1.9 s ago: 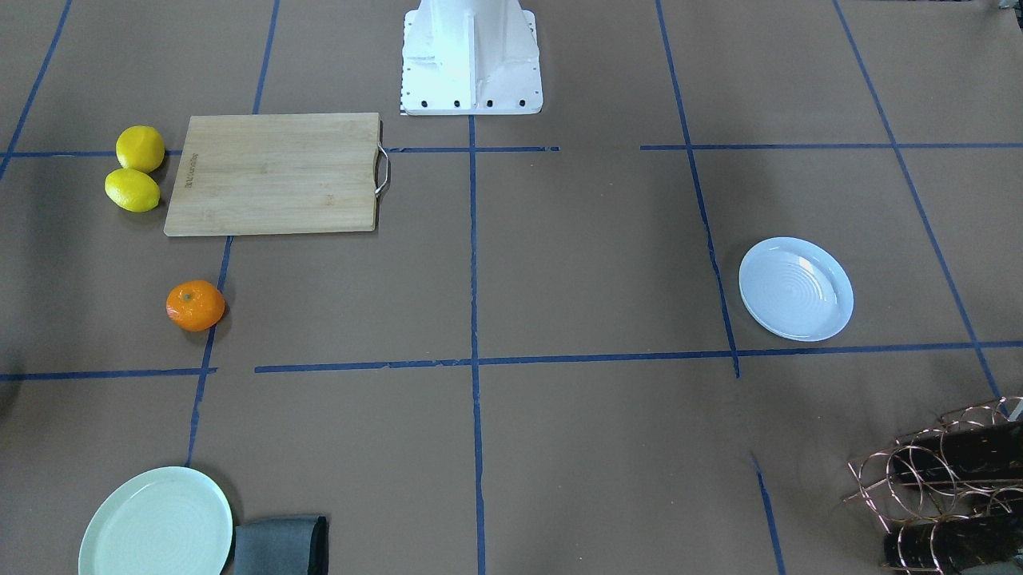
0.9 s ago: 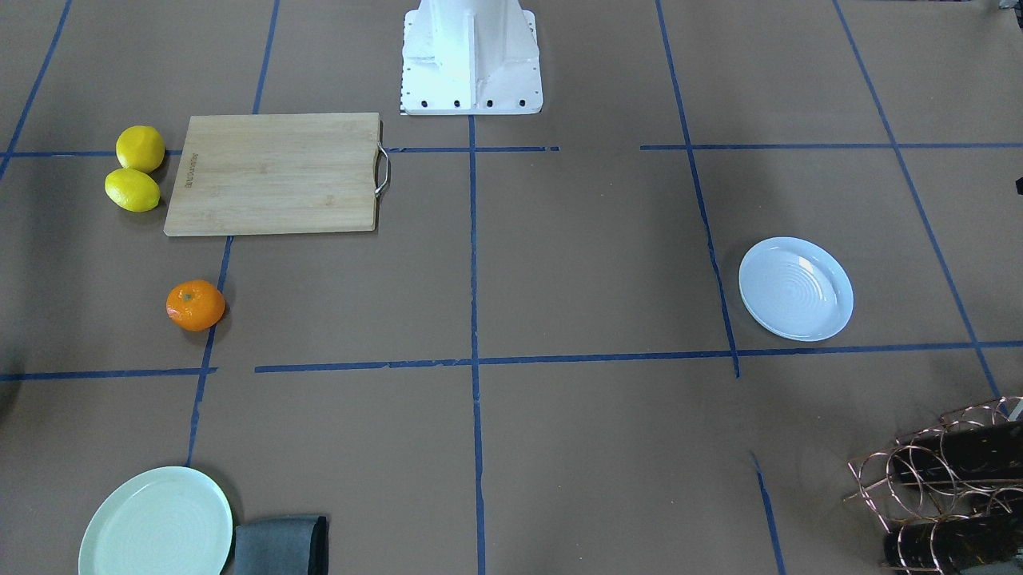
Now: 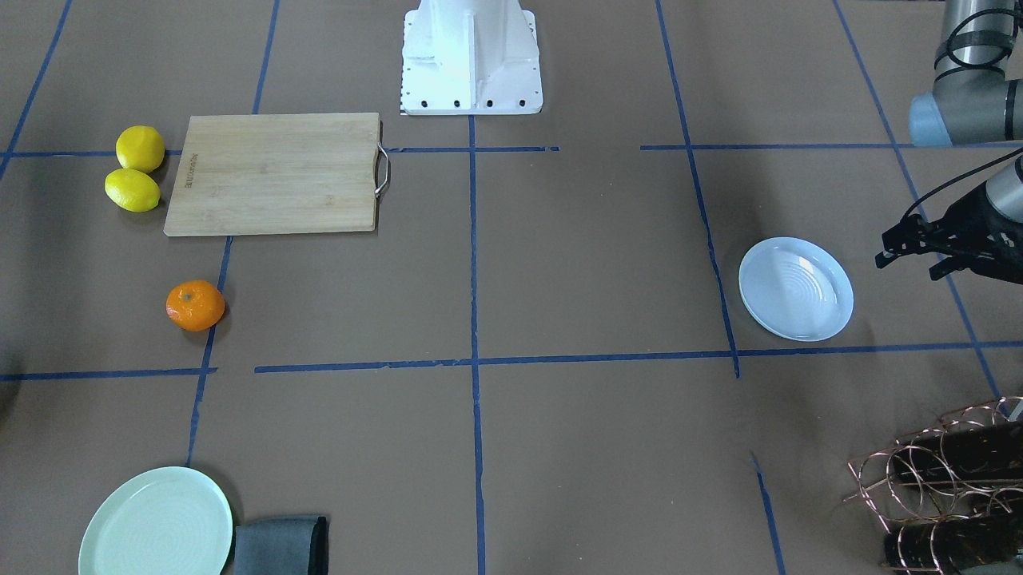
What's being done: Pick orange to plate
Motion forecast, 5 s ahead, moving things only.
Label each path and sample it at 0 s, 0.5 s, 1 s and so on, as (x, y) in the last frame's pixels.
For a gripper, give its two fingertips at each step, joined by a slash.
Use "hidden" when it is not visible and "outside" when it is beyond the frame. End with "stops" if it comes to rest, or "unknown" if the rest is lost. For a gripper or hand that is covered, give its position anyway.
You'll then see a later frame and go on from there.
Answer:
pale blue plate: (796, 289) (795, 287) (794, 286) (779, 283) (657, 276) (536, 269) (475, 267) (473, 269) stops
robot's left gripper: (928, 275)/(877, 263) (887, 285)/(838, 277) (871, 290)/(834, 283) (840, 291)/(839, 291) (754, 274)/(752, 273) (563, 255)/(562, 255) (528, 268)/(527, 268) (528, 263)/(509, 260) (539, 253)/(489, 244) (539, 253)/(489, 245) (550, 249)/(501, 240)
robot's right gripper: outside outside outside outside outside outside outside (36, 243)/outside (191, 275)/(131, 280) (209, 291)/(150, 293) (224, 299)/(165, 301)

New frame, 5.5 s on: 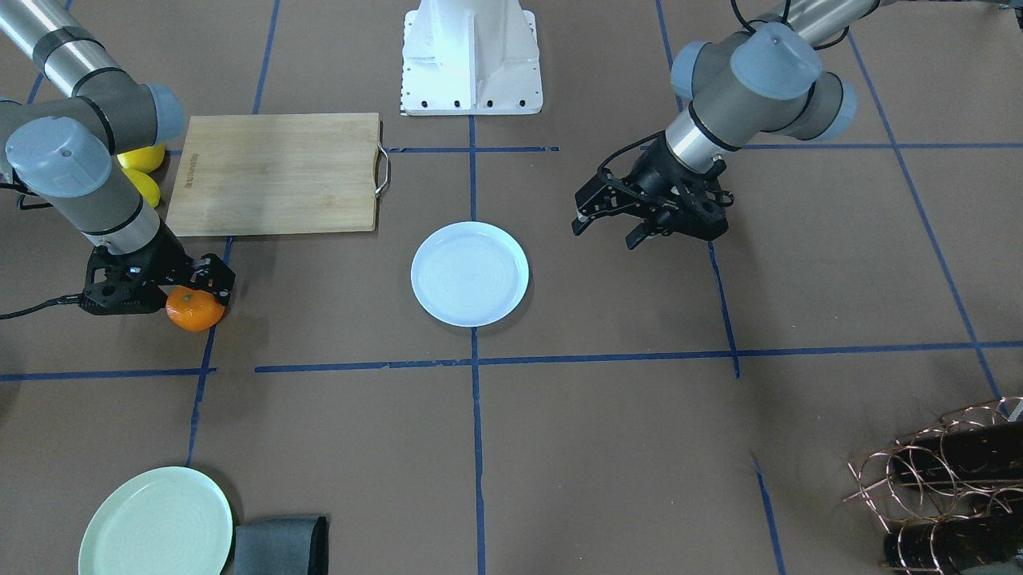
orange: (195, 305) (258, 297) (321, 288) (384, 281) (447, 274) (469, 271) stops
robot's left gripper: (626, 244)/(577, 231) (701, 236)/(652, 220) (814, 235)/(762, 214) (886, 241)/(829, 218) (891, 242)/(835, 220) (891, 241)/(835, 220) (892, 241)/(835, 219) (927, 244)/(867, 222) outside/(979, 219) outside outside/(1021, 189)
robot's right gripper: (226, 303)/(168, 305) (227, 307)/(180, 308) (317, 300)/(272, 301) (448, 268)/(405, 266) (493, 275)/(450, 271) (494, 274)/(449, 270) (481, 259)/(426, 254) (276, 244)/(212, 245) outside outside outside

